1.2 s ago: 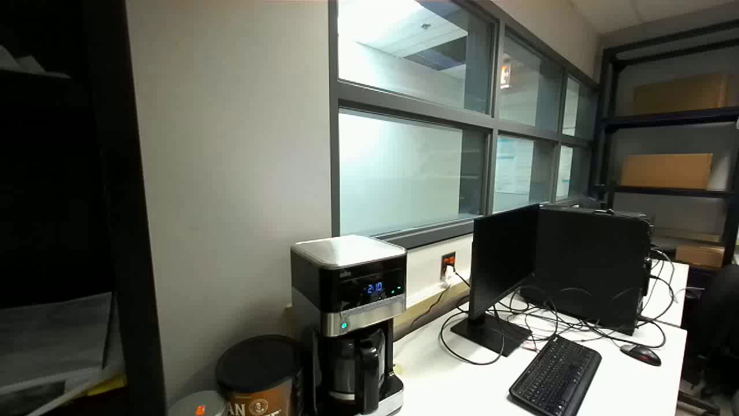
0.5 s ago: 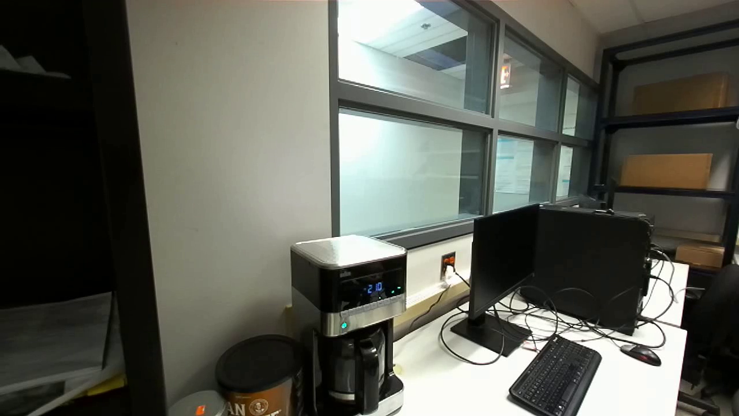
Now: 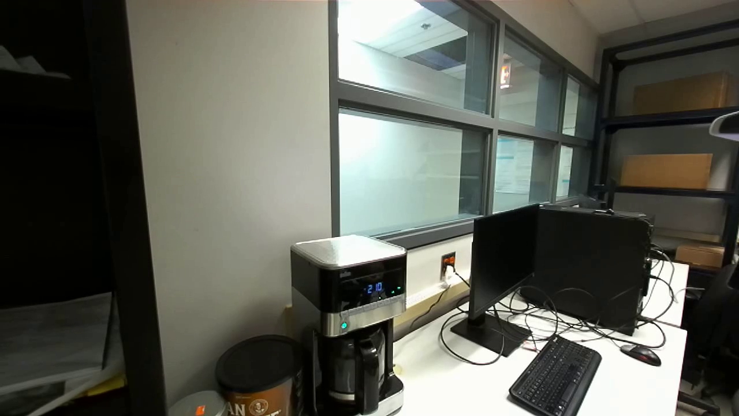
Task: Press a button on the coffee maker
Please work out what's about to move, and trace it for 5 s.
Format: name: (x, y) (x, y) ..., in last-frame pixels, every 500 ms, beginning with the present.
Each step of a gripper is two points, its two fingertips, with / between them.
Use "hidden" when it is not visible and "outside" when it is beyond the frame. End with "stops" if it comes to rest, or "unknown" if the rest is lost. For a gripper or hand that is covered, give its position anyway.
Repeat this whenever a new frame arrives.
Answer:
gripper: (737, 288)/outside (650, 282)/(657, 308) (563, 288)/(565, 299) (496, 292)/(496, 292) (453, 296)/(453, 296) (431, 285)/(431, 286) (416, 289)/(416, 289) (407, 296)/(407, 296) stops

